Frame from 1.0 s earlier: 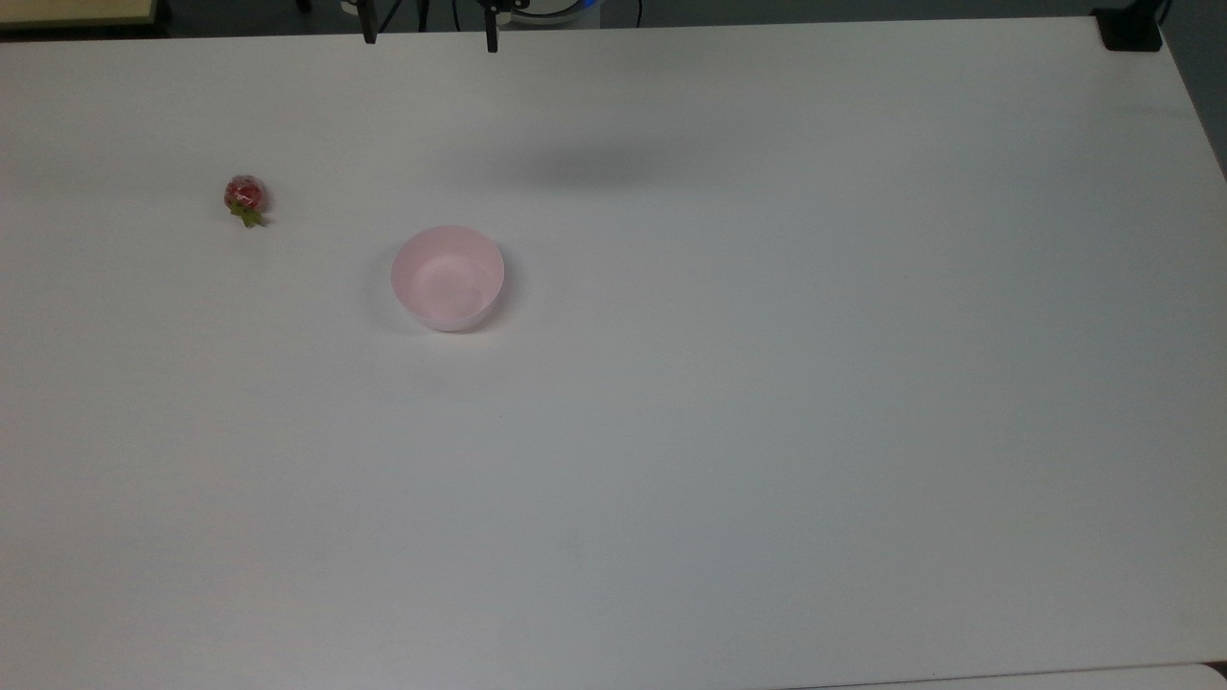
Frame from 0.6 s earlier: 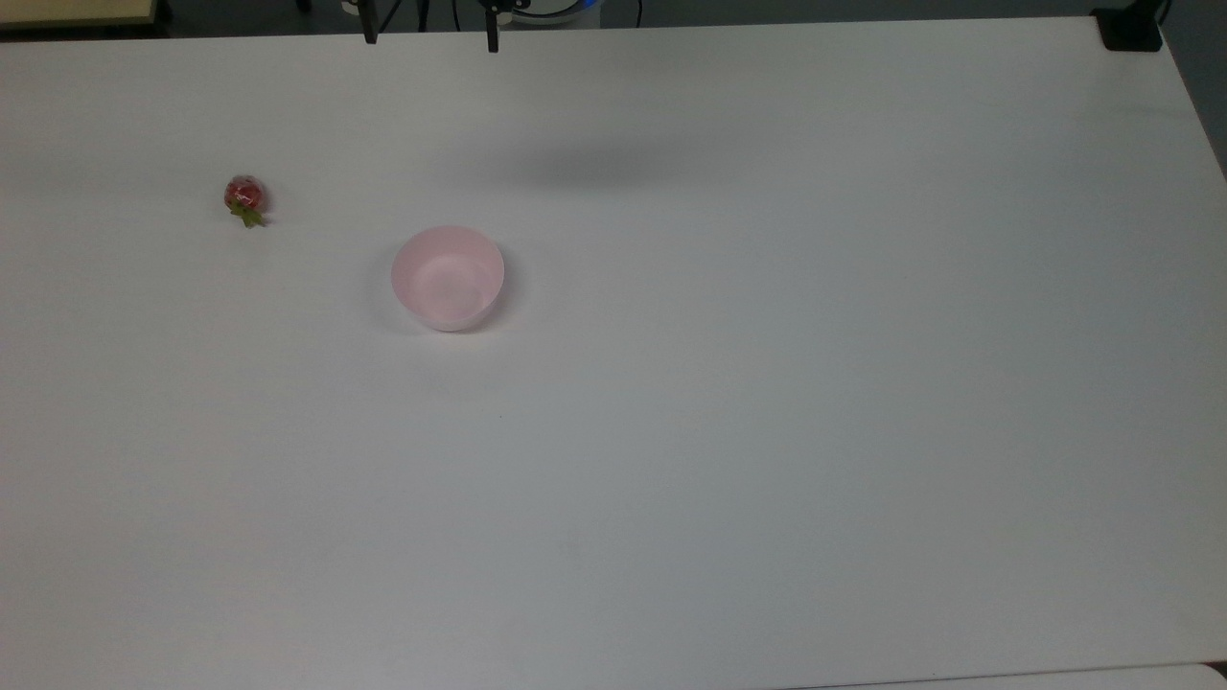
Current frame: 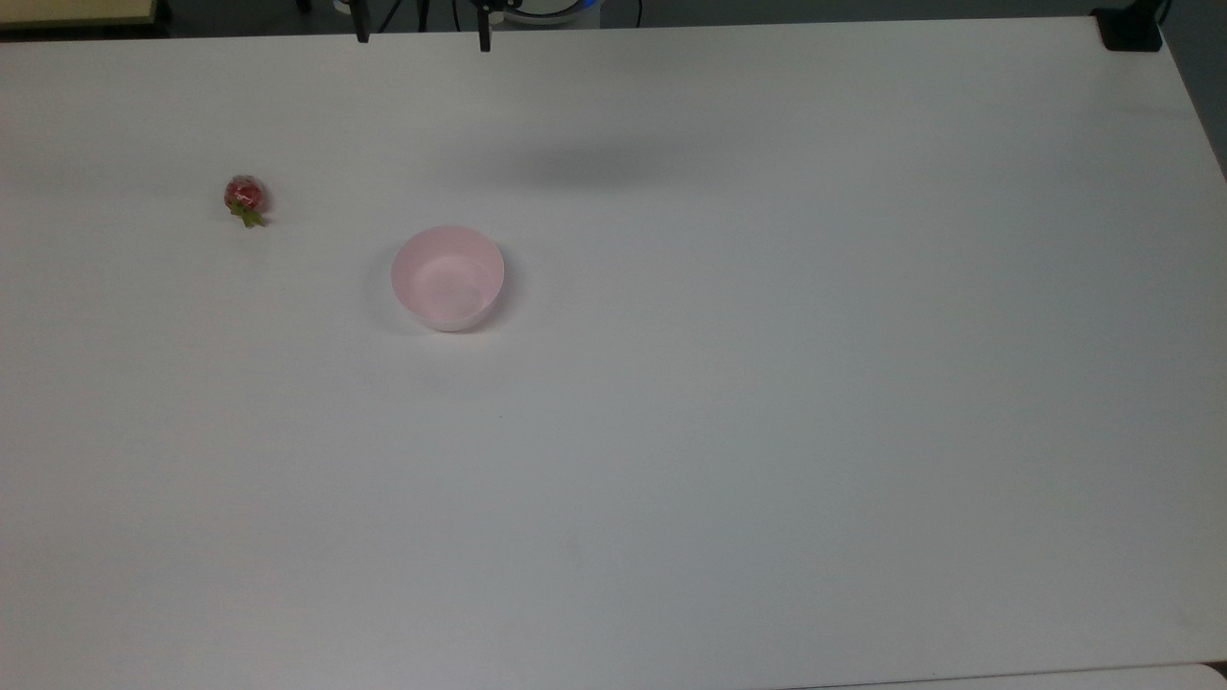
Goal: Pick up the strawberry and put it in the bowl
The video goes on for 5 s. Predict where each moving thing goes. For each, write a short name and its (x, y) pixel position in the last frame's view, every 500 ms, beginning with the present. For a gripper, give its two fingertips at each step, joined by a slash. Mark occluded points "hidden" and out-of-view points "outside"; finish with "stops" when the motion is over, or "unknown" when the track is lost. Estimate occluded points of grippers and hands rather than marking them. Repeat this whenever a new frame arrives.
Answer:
red strawberry: (245, 199) (245, 199) (245, 199) (245, 199) (247, 199) (250, 202) (292, 218) (394, 248) (437, 289) (447, 291) (451, 289)
black two-finger gripper: (362, 40)/(485, 50) (240, 57)/(357, 48) (199, 129)/(300, 119) (209, 180)/(296, 173) (221, 201)/(287, 197) (228, 207)/(276, 205) (269, 222)/(318, 220) (369, 252)/(420, 250) (406, 275)/(464, 276) (376, 240)/(468, 247) (355, 95)/(467, 105)

